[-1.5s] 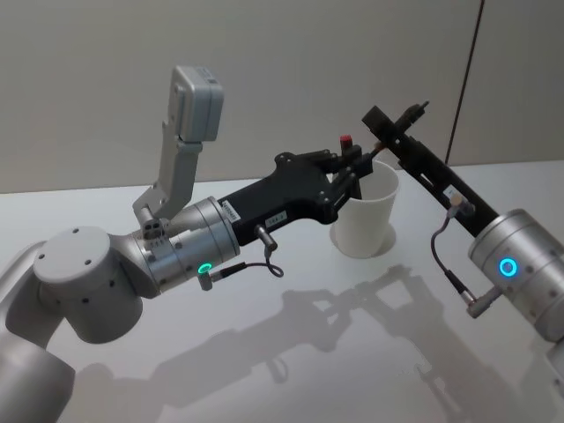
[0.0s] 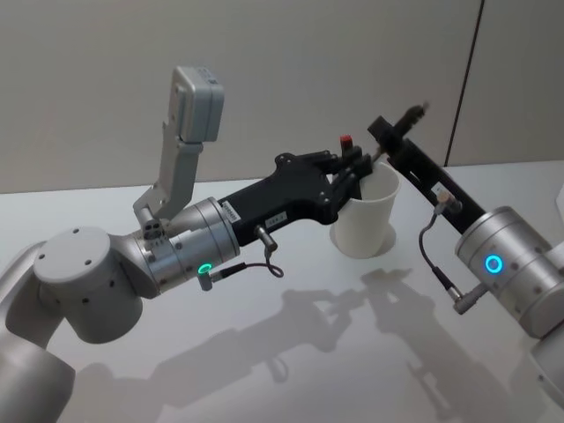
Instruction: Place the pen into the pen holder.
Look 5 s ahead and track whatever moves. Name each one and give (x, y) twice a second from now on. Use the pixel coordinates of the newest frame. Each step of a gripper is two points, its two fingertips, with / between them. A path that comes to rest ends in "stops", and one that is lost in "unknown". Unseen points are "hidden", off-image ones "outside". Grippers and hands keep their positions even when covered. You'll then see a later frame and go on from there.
black pen: (387, 145) (388, 145) (388, 145) (402, 140) (431, 131) (449, 111) (433, 104) (405, 117) (383, 136) (362, 184) (353, 211)
robot's left gripper: (361, 158)/(367, 163) (361, 156)/(369, 163) (354, 147)/(383, 171) (346, 141)/(390, 179) stops
robot's right gripper: (379, 121)/(386, 126) (380, 122)/(386, 126) (380, 122)/(386, 126) (387, 120)/(393, 124) (431, 101)/(438, 103) (454, 75)/(462, 75) (430, 70)/(438, 69) (396, 87)/(403, 85) (374, 107)/(381, 105) (352, 119)/(366, 113) (336, 127)/(370, 111)

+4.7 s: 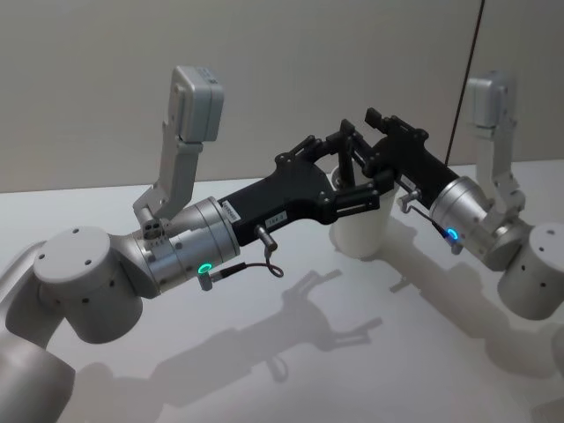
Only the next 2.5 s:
robot's left gripper: (346, 141)/(390, 179) (346, 141)/(390, 179) (346, 141)/(390, 179) (332, 143)/(379, 179) (295, 148)/(346, 180) (259, 149)/(313, 180)
robot's right gripper: (344, 123)/(367, 112) (332, 129)/(375, 109) (351, 116)/(401, 95) (364, 126)/(415, 106) (392, 155)/(446, 136) (420, 182)/(478, 163)

